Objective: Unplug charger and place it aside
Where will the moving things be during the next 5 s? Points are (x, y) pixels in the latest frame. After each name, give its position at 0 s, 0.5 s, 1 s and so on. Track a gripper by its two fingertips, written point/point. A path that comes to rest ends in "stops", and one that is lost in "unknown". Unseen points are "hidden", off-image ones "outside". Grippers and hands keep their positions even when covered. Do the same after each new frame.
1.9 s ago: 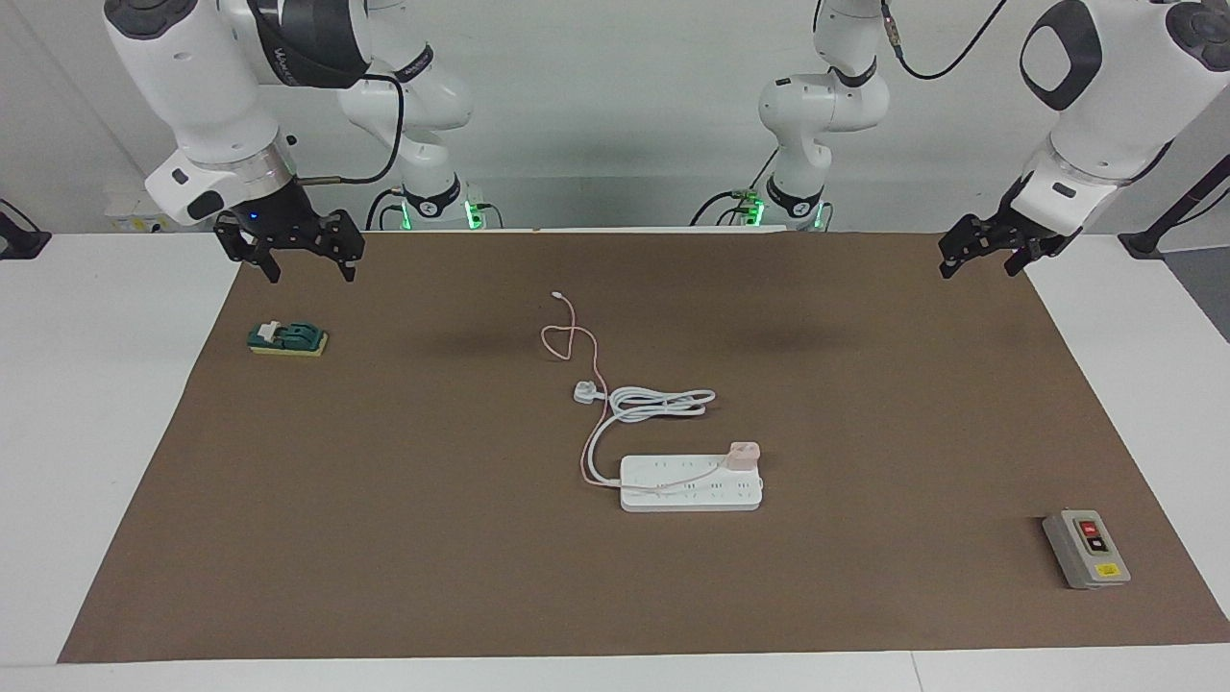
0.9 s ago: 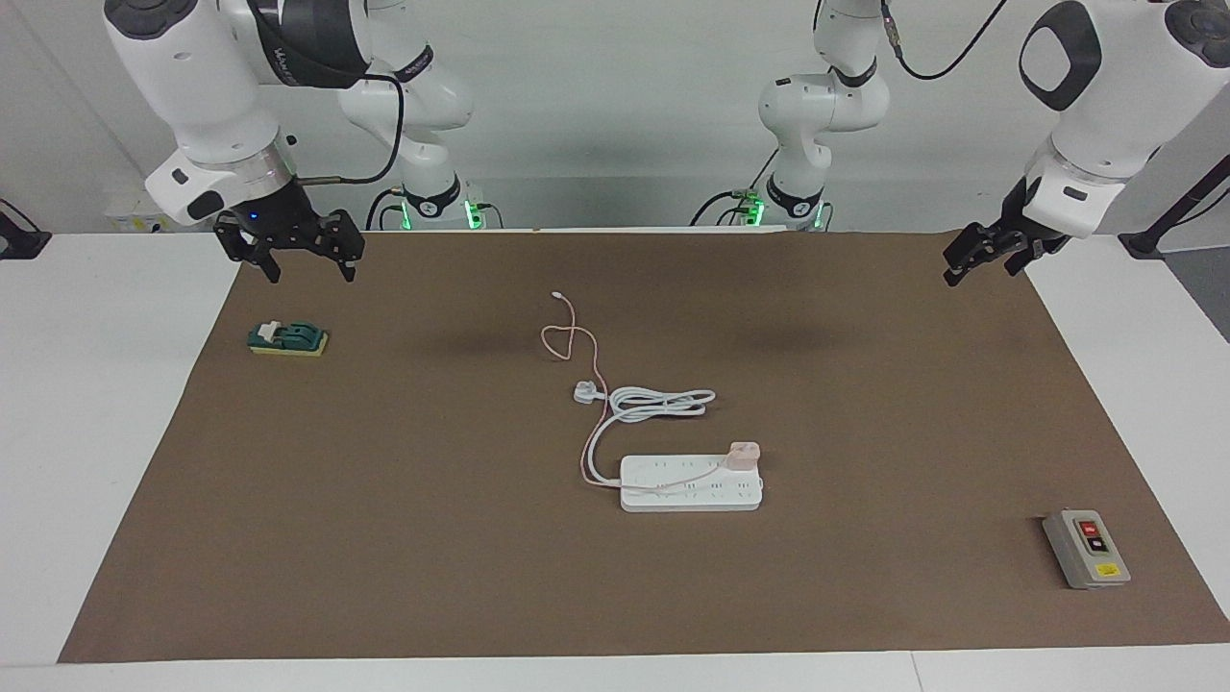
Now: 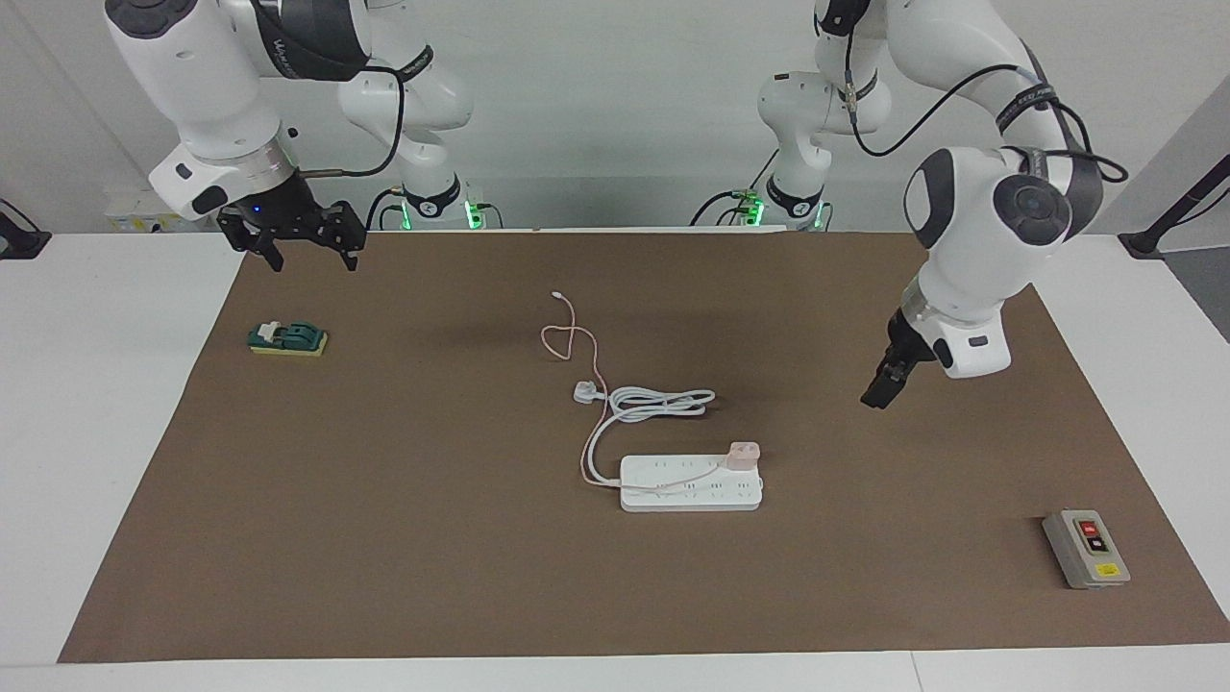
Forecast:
robot's left gripper: (872, 400)/(894, 356) (823, 465)/(826, 413) (795, 492)/(787, 439) (772, 496)/(761, 446) (765, 494)/(756, 445) (764, 492)/(756, 449) (759, 471)/(756, 455) stops
robot's right gripper: (282, 266)/(350, 265) (362, 285)/(421, 295) (485, 345)/(528, 369) (586, 389)/(615, 426) (634, 430)/(651, 474) (644, 454)/(659, 501) stops

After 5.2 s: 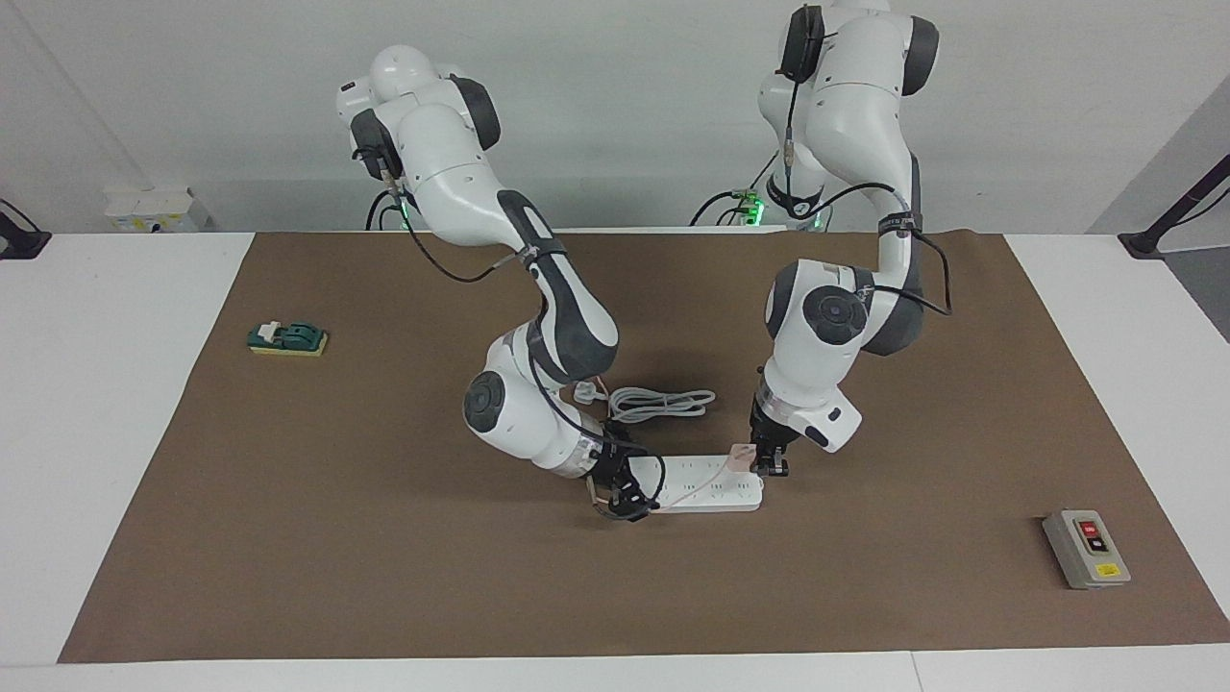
pink charger: (744, 456) (759, 452) (843, 429) (943, 390) (972, 378) (946, 386) (921, 400) stops
robot's left gripper: (759, 471)/(756, 455) (775, 471)/(771, 455) (851, 448)/(846, 430) (978, 399)/(977, 382) (981, 394)/(983, 379) (986, 391)/(988, 372) (1021, 355)/(1043, 315) (1024, 318)/(1054, 281) (1014, 280)/(1054, 251) (1009, 226)/(1063, 210) (989, 233)/(1045, 220)
robot's right gripper: (643, 459)/(654, 506) (643, 460)/(654, 507) (643, 460)/(653, 507) (643, 460)/(653, 506) (631, 457)/(642, 507) (603, 424)/(616, 477) (536, 359)/(554, 412) (431, 316)/(467, 355) (307, 301)/(371, 313) (246, 262)/(324, 259) (247, 248)/(320, 245)

